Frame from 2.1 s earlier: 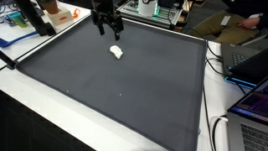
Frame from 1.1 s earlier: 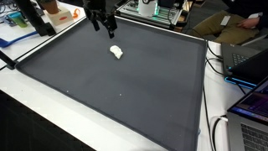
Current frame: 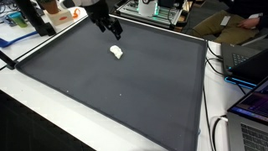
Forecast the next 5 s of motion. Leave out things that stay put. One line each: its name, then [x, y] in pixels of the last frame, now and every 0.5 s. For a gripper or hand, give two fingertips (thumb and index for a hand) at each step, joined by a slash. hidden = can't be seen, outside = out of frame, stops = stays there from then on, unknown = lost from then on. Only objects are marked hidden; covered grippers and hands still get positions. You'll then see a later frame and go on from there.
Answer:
white plastic scraper: [253, 18] [253, 18] [253, 18] [253, 17] [253, 17] [250, 16] [244, 18] [239, 20] [237, 21] [232, 21] [191, 13]
hand on the right: [242, 21]/[237, 26] [242, 21]/[237, 26] [242, 21]/[237, 26] [241, 21]/[238, 26] [239, 21]/[238, 25] [242, 20]/[240, 24] [242, 20]/[240, 24] [238, 22]/[236, 26] [237, 23]/[234, 26] [234, 23]/[229, 27] [194, 16]/[191, 22]
gripper: [104, 31]/[118, 38] [102, 39]/[116, 47] [101, 40]/[115, 49] [101, 44]/[115, 53] [95, 39]/[109, 49] [86, 21]/[103, 29] [89, 18]/[107, 24] [92, 18]/[108, 25] outside/[120, 4] outside outside

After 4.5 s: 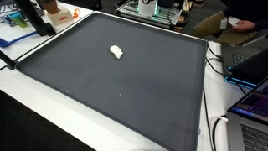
white plastic scraper: [235, 22] [193, 13] [153, 5] [135, 2] [132, 1] [131, 0] [131, 0] [126, 12] [121, 24] [114, 30] [110, 33]
hand on the right: [236, 23]/[232, 27] [196, 16]/[194, 22] [157, 9]/[153, 16] [140, 4]/[133, 11] [156, 5]/[151, 11] [200, 10]/[198, 15] [229, 26]/[222, 33] [233, 27]/[227, 34] [237, 28]/[231, 35] stops
gripper: outside outside outside outside outside outside outside outside [122, 20]/[123, 20] [117, 28]/[118, 28] [109, 31]/[110, 31]

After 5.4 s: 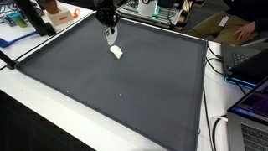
white dough lump: [116, 52] [116, 52] [116, 52] [116, 52] [116, 52] [116, 52] [110, 52] [106, 52] stops
white plastic scraper: [111, 35] [113, 37] [114, 39] [114, 40] [114, 42] [113, 43] [108, 33] [113, 21] [115, 16] [117, 12] [154, 13]
hand on the right: [238, 28]/[232, 35] [238, 28]/[232, 35] [238, 28]/[232, 35] [238, 28]/[232, 35] [238, 28]/[232, 35] [238, 28]/[232, 35] [238, 28]/[232, 35] [238, 28]/[232, 35] [216, 18]/[211, 24] [193, 7]/[189, 12] [199, 10]/[195, 14]
hand on the left: outside outside [225, 3]/[222, 7] [221, 2]/[217, 6] [216, 2]/[213, 6] outside outside outside outside outside outside
gripper: [112, 32]/[113, 33] [113, 36]/[114, 36] [114, 37]/[115, 37] [115, 38]/[116, 39] [115, 39]/[116, 39] [113, 39]/[114, 40] [103, 26]/[103, 27] [112, 17]/[113, 17] [118, 9]/[118, 9] [118, 9]/[119, 8] outside

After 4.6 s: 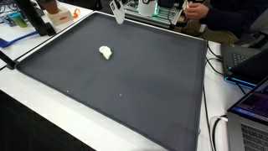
white plastic scraper: [118, 11] [163, 13] [208, 15] [234, 17] [246, 20] stops
hand on the right: [189, 5]/[185, 9] [202, 11]/[198, 15] [214, 18]/[211, 21] [233, 22]/[228, 24] [240, 23]/[238, 27] stops
gripper: [118, 8]/[119, 8] outside [113, 0]/outside [109, 9]/[128, 5] [107, 13]/[124, 15] [101, 15]/[117, 19] [93, 24]/[105, 29] [95, 27]/[106, 33] [98, 32]/[110, 36] [100, 36]/[112, 41] [99, 37]/[111, 42]

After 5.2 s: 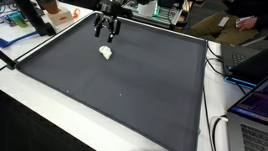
hand on the left: outside outside outside outside outside outside outside [220, 1]/[217, 2] outside [213, 0]/[209, 1] [203, 1]/[199, 3]
gripper: [98, 38]/[110, 43] [94, 40]/[107, 45] [91, 41]/[103, 47] [89, 40]/[101, 47] [87, 38]/[98, 46] [86, 38]/[98, 46] [80, 39]/[93, 47] [81, 40]/[94, 49] [81, 39]/[94, 48] [82, 37]/[95, 45] [76, 39]/[88, 47]

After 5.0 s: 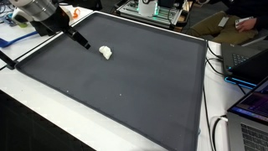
white plastic scraper: [244, 22] [244, 22] [244, 22] [244, 22] [245, 20] [248, 18] [245, 20] [229, 25] [215, 25] [216, 23] [207, 10]
hand on the right: [238, 24]/[236, 28] [238, 24]/[236, 28] [238, 24]/[236, 28] [238, 24]/[236, 28] [240, 22]/[237, 26] [242, 19]/[240, 23] [238, 23]/[235, 27] [220, 29]/[218, 33] [207, 28]/[206, 33] [209, 27]/[206, 32] [203, 15]/[197, 18]
hand on the left: [203, 1]/[199, 3] [204, 2]/[200, 5] [205, 3]/[201, 7] [208, 3]/[204, 6] outside outside outside outside outside outside outside
gripper: [76, 39]/[88, 47] [81, 40]/[92, 48] [81, 41]/[92, 50] [87, 42]/[97, 51] [78, 40]/[89, 48] [69, 26]/[84, 28] [73, 15]/[91, 13] [74, 16]/[91, 14] [77, 16]/[95, 15] [91, 10]/[110, 7] [93, 10]/[112, 7]

